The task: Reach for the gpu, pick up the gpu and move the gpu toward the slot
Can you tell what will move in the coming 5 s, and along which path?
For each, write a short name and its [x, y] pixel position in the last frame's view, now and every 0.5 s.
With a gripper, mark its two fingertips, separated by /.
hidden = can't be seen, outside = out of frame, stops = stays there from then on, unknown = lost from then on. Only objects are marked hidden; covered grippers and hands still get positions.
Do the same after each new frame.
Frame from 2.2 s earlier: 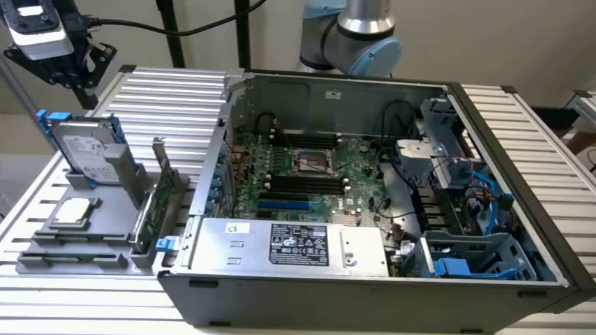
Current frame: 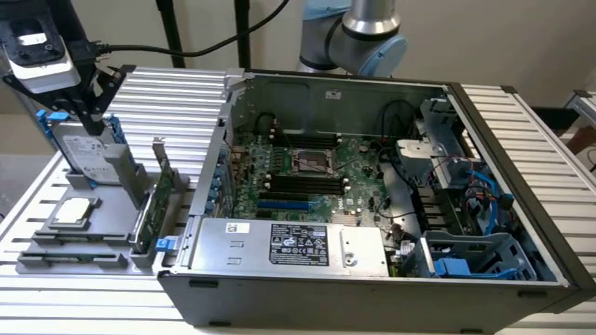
black two-finger gripper: [93, 134]/[100, 132] [101, 143]/[108, 141] [109, 151]/[117, 149] [117, 157]/[124, 155] [124, 160]/[130, 158] [124, 161]/[133, 159] [122, 160]/[134, 159] [120, 160]/[136, 159] [117, 162]/[139, 161] [114, 164]/[143, 163] [111, 166]/[147, 166]

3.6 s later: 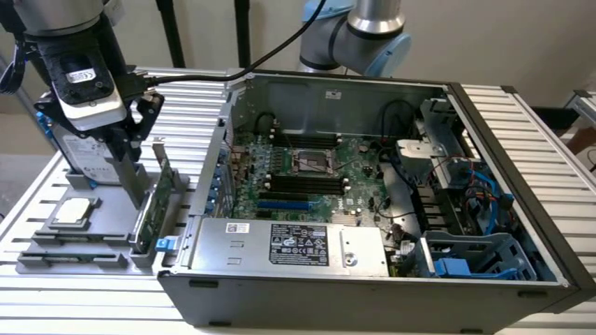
black two-finger gripper: [120, 160]/[136, 159] [117, 162]/[140, 161] [113, 164]/[144, 164] [111, 167]/[148, 167] [114, 172]/[150, 172] [117, 178]/[152, 177] [120, 183]/[155, 182] [123, 188]/[157, 187] [125, 191]/[159, 190] [128, 195]/[160, 194] [131, 199]/[162, 198]

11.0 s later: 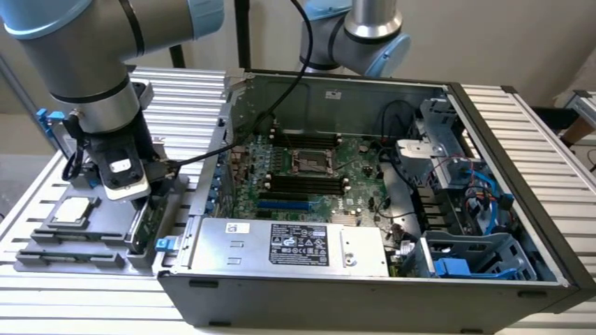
green graphics card: [152, 207] [152, 207] [151, 207] [151, 207] [151, 207] [150, 207] [149, 205] [146, 202] [142, 197] [138, 191] [134, 186]
black two-finger gripper: [145, 206]/[155, 206] [145, 205]/[155, 205] [145, 205]/[155, 205] [145, 205]/[155, 205] [145, 205]/[155, 205] [145, 204]/[154, 204] [142, 201]/[152, 201] [139, 196]/[150, 196] [136, 189]/[146, 188] [132, 182]/[143, 181] [128, 175]/[140, 174]

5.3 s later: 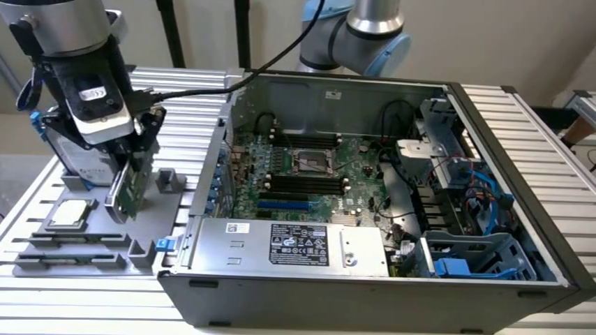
green graphics card: [131, 183] [128, 172] [126, 161] [132, 149] [140, 138] [153, 129] [170, 123] [190, 122] [209, 120] [230, 120] [251, 120]
black two-finger gripper: [126, 170]/[138, 169] [121, 158]/[134, 157] [117, 145]/[131, 144] [123, 132]/[138, 131] [132, 120]/[147, 119] [144, 109]/[161, 108] [161, 104]/[179, 103] [182, 103]/[200, 102] [203, 102]/[221, 102] [223, 103]/[242, 103] [244, 105]/[262, 105]

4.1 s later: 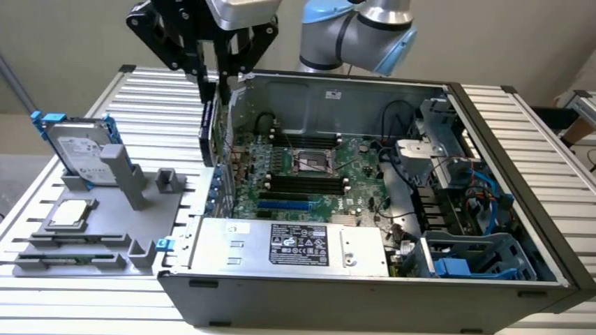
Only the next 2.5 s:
green graphics card: [213, 119] [234, 120] [255, 120] [274, 121] [294, 121] [314, 122]
black two-finger gripper: [207, 101]/[225, 101] [228, 103]/[246, 103] [248, 105]/[266, 105] [267, 107]/[284, 107] [287, 108]/[303, 109] [306, 110]/[322, 111]

